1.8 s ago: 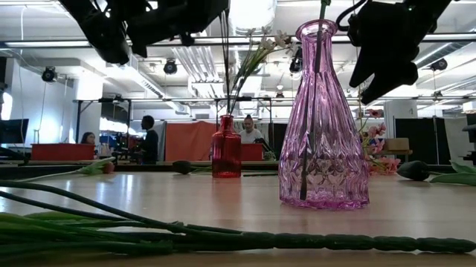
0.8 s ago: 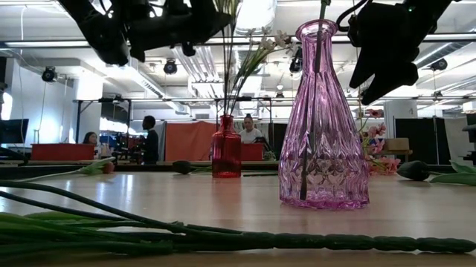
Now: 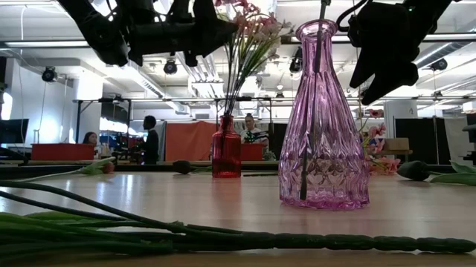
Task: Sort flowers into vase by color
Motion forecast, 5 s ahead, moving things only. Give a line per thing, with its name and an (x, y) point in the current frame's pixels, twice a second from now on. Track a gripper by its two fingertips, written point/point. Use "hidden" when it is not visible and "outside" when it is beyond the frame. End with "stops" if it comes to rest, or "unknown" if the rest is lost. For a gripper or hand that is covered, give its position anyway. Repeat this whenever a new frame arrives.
pink flower bunch: (232, 72) (233, 76) (231, 79) stops
dark tulip with green leaves: (448, 174) (448, 174) (448, 174) (448, 174) (448, 174) (448, 174) (444, 172) (424, 136) (414, 60) (430, 22) hidden
robot's left gripper: (232, 37)/(237, 29) (232, 63)/(240, 54) (196, 83)/(201, 73) (173, 88)/(175, 73) (152, 82)/(146, 59) (134, 76)/(121, 45) (78, 40)/outside (70, 29)/outside (85, 30)/outside (90, 27)/outside (91, 27)/outside
robot's right gripper: (354, 88)/(364, 102) (355, 87)/(364, 103) (359, 84)/(368, 102) (372, 101)/(378, 109) (426, 104)/(444, 114) (473, 147)/outside outside (459, 160)/(459, 160) (372, 23)/(372, 23) outside outside

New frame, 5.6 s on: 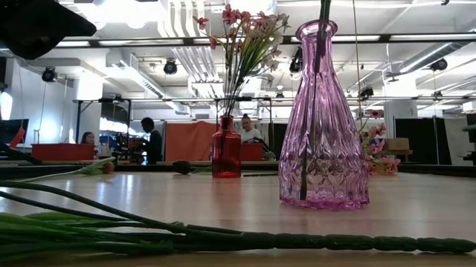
dark tulip with green leaves: (324, 11) (315, 42) (314, 50) stops
white flower bunch with thick green stem: (149, 233) (149, 233) (149, 233) (149, 233) (149, 233) (146, 233) (117, 231) (32, 124) hidden hidden hidden
robot's left gripper: (91, 27)/outside (90, 26)/outside outside outside outside outside outside outside outside stops

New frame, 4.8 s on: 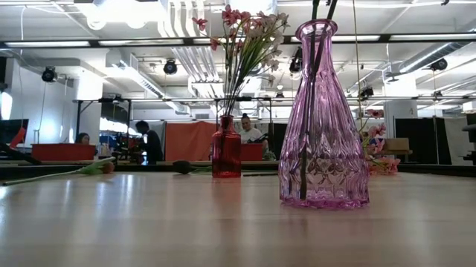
white flower bunch with thick green stem: hidden hidden hidden hidden hidden hidden hidden hidden hidden (223, 34) (226, 46)
robot's left gripper: outside outside outside outside outside outside outside outside outside (230, 43)/(230, 43) (233, 54)/(233, 54)

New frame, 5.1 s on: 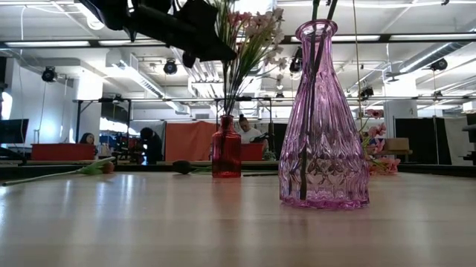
pink flower bunch: (235, 83) (236, 84) (238, 84) (236, 84) (232, 84) (229, 84) (222, 84) (218, 84) stops
white flower bunch with thick green stem: (227, 48) (232, 59) (236, 66) (234, 75) (233, 79) (234, 78) (229, 77) (223, 77) stops
robot's left gripper: (234, 57)/(234, 57) (237, 66)/(237, 66) (240, 75)/(240, 75) (236, 84)/(236, 84) (233, 87)/(234, 86) (231, 89)/(235, 85) (218, 87)/(225, 80) (216, 83)/(225, 73) (185, 71)/(191, 57) (104, 126)/(121, 126) (85, 158)/(103, 166)

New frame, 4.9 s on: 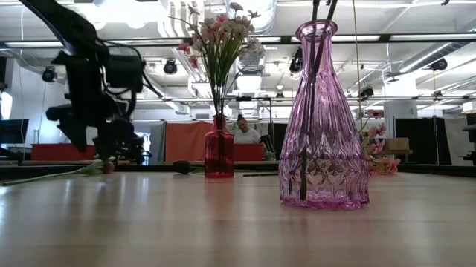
red tulip with pale leaves: (74, 171) (76, 171) (91, 142) (78, 70) hidden hidden (219, 6) hidden (307, 7) hidden hidden
robot's left gripper: (85, 152)/(104, 160) (84, 174)/(91, 178) (100, 153)/(101, 153) (126, 65)/(126, 65) outside outside outside outside outside (220, 12)/outside outside

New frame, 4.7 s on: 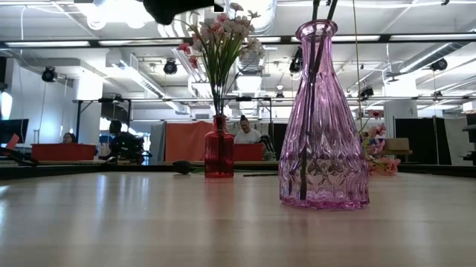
red tulip with pale leaves: hidden hidden hidden hidden (318, 7) (317, 10) (318, 17) (319, 26) (318, 39) (316, 53) (315, 59)

